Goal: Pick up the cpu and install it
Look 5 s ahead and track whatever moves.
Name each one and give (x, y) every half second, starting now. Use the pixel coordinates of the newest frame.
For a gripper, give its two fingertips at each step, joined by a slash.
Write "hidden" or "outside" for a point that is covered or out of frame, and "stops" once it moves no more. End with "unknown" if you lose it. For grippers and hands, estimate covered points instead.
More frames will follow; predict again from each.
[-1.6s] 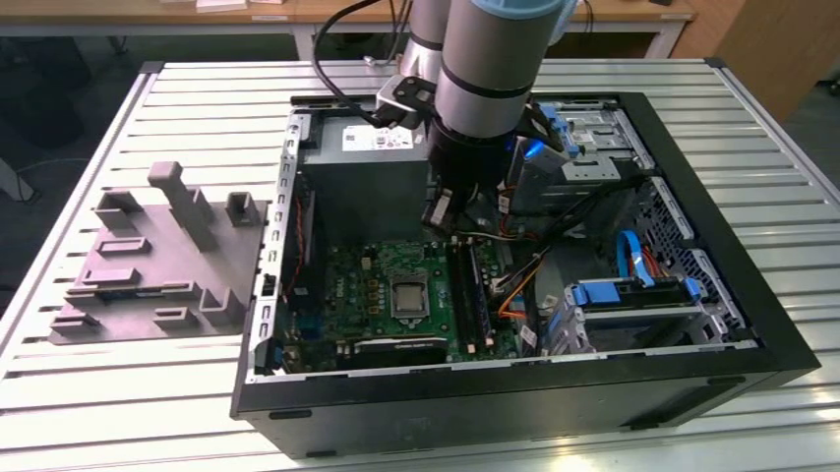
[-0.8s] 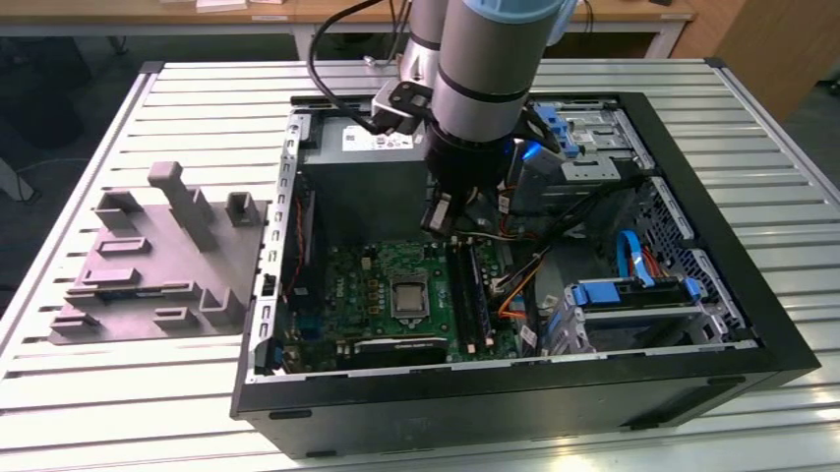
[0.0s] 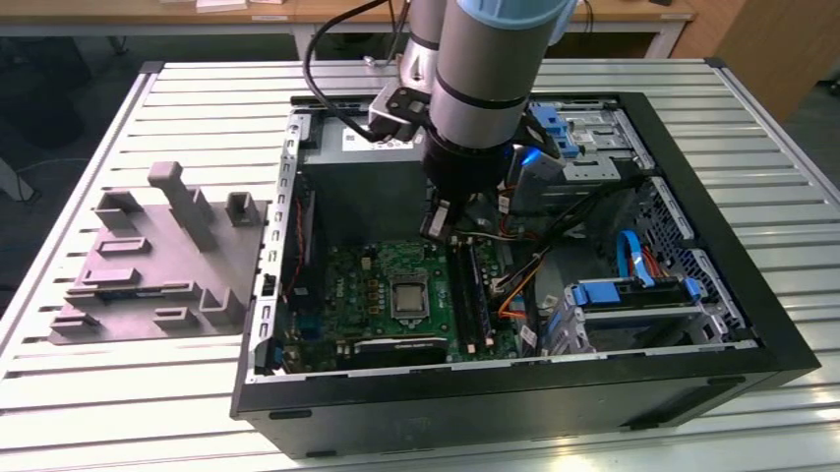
gripper: (443, 244)/(443, 244) (442, 247)/(442, 247) (442, 249)/(442, 249) (443, 249)/(442, 250) (443, 249)/(442, 250) (440, 250)/(440, 251) (440, 253)/(440, 253) (441, 255)/(441, 255) (441, 257)/(441, 258) stops

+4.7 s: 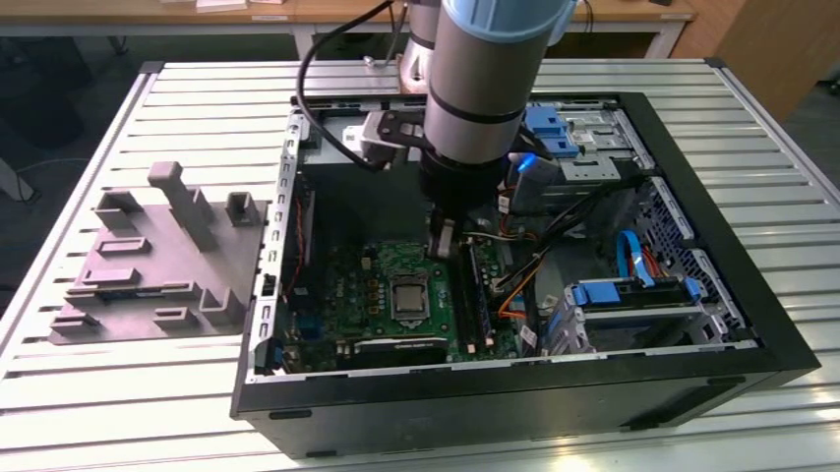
gripper: (441, 261)/(441, 262) (441, 266)/(441, 266) (440, 271)/(440, 272) (440, 276)/(440, 276) (440, 280)/(440, 280) (440, 284)/(440, 285) (441, 288)/(441, 288) (442, 291)/(442, 292) (442, 295)/(442, 295) stops

